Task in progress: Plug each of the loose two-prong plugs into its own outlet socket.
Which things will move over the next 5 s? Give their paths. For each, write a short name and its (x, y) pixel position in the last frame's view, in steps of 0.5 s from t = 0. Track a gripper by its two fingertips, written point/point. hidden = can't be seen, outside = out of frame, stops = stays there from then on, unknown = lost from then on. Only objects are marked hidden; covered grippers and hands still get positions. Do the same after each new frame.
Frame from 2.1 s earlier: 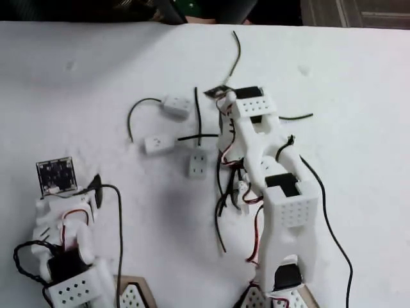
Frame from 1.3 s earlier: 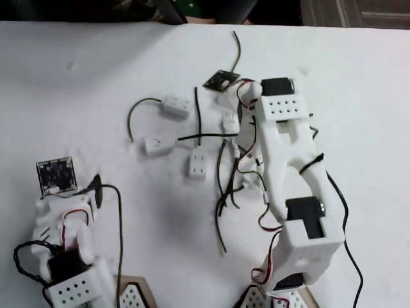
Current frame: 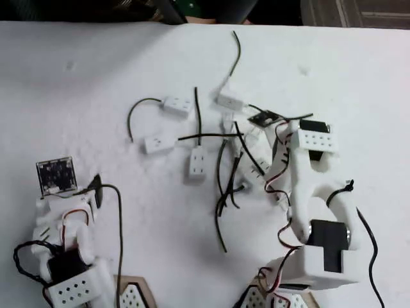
white outlet socket with black cord: (160, 144) (160, 144) (160, 144) (160, 144) (160, 145) (160, 145) (161, 145) (161, 152) stops
white two-prong plug with black cord: (270, 184) (272, 185) (268, 175) (264, 164) (245, 162) (244, 165) (239, 173) hidden hidden hidden (244, 180)
left gripper: (98, 174)/(90, 186) (98, 174)/(90, 186) (98, 174)/(90, 186) (98, 174)/(90, 186) (98, 174)/(90, 186) (98, 174)/(90, 186) (98, 174)/(90, 186) (98, 174)/(90, 186) (98, 174)/(90, 186) (100, 174)/(93, 185) (114, 173)/(106, 185)
right gripper: (272, 199)/(286, 187) (270, 197)/(280, 185) (264, 186)/(274, 175) (258, 175)/(269, 164) (240, 172)/(251, 163) (239, 175)/(250, 166) (234, 183)/(246, 174) (232, 197)/(244, 189) (231, 199)/(243, 191) (229, 193)/(241, 186) (234, 184)/(248, 179)

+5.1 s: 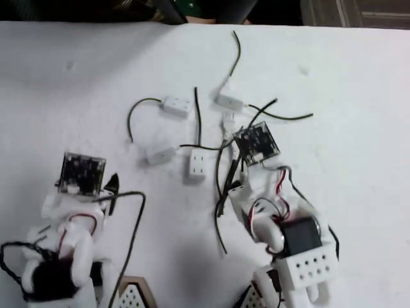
white outlet socket with black cord: (161, 154) (161, 154) (161, 154) (164, 159) (175, 177) (167, 172) (159, 167) (152, 165) (152, 162) (151, 160) (157, 173)
left gripper: (117, 173)/(108, 185) (137, 151)/(131, 152) (156, 134)/(150, 127) (167, 143)/(160, 135) (179, 168)/(170, 154) (182, 175)/(171, 160) (183, 179)/(169, 163) (174, 171)/(156, 153) (167, 170)/(151, 152) (158, 171)/(147, 155) (165, 193)/(153, 173)

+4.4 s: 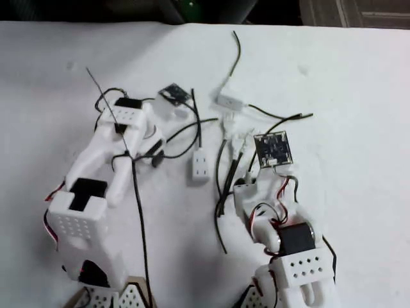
white outlet socket with black cord: (149, 157) (155, 171) (162, 184) (165, 192) (164, 194) (163, 193) (156, 187) (151, 183) stops
left gripper: (157, 166)/(145, 151) (164, 188)/(152, 170) (171, 211)/(159, 188) (172, 221)/(161, 197) (164, 213)/(155, 191) (168, 213)/(157, 188) (162, 193)/(149, 172) (158, 183)/(143, 165) (158, 190)/(144, 171) (159, 196)/(145, 177) (160, 199)/(146, 179)

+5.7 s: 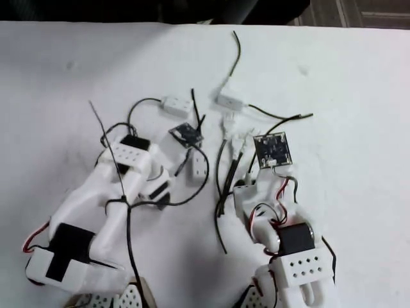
white two-prong plug with black cord: (249, 180) (249, 180) (240, 183) (202, 203) (173, 216) (170, 207) (167, 199) (163, 190) (165, 183) (165, 186) (164, 188)
left gripper: (163, 207)/(152, 186) (166, 212)/(151, 185) (163, 195)/(153, 184) (161, 186)/(152, 186) (163, 185)/(155, 191) (146, 182)/(138, 189) (128, 179)/(120, 187) (110, 176)/(103, 185) stops
right gripper: (240, 182)/(255, 180) (240, 182)/(255, 180) (231, 185)/(247, 182) (194, 205)/(208, 199) (164, 218)/(177, 209) (161, 209)/(174, 200) (158, 200)/(171, 192) (154, 191)/(167, 183) (157, 187)/(169, 179) (156, 192)/(170, 183) (155, 196)/(169, 185)

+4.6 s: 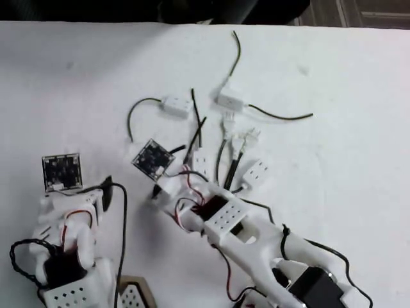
white outlet socket with black cord: (166, 193) (166, 193) (168, 194) (169, 194) (168, 194) (171, 157) (175, 121) (201, 85) (225, 74) (238, 75) (240, 74)
white two-prong plug with black cord: (165, 187) (164, 188) hidden hidden hidden hidden hidden hidden hidden hidden (244, 84)
right gripper: (156, 194)/(170, 184) (156, 196)/(170, 185) (160, 195)/(172, 185) (163, 194)/(176, 184) (161, 194)/(174, 184) (164, 159)/(177, 149) (167, 123)/(181, 115) (194, 84)/(208, 80) (222, 77)/(239, 74) (206, 94)/(234, 81) (179, 114)/(205, 99)

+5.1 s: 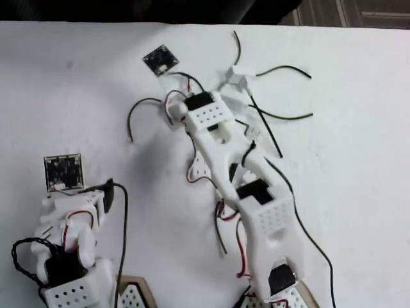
white outlet socket with curved cord: (177, 107) hidden hidden hidden (159, 101) (159, 101) (155, 100) (150, 99) stops
left gripper: (112, 178)/(104, 187) (112, 178)/(104, 187) (113, 179)/(105, 187) (113, 179)/(105, 187) (113, 179)/(105, 187) (113, 179)/(105, 187) (111, 176)/(104, 186) (110, 173)/(102, 184) (94, 161)/(86, 174) (79, 143)/(71, 156) (108, 129)/(99, 128)
right gripper: (174, 118)/(199, 103) (172, 120)/(195, 105) (165, 133)/(191, 116) (159, 137)/(188, 115) (156, 125)/(190, 98) (155, 124)/(189, 93) (156, 127)/(189, 98) (158, 131)/(190, 104) (166, 152)/(198, 122) (179, 180)/(214, 147) (202, 190)/(240, 166)

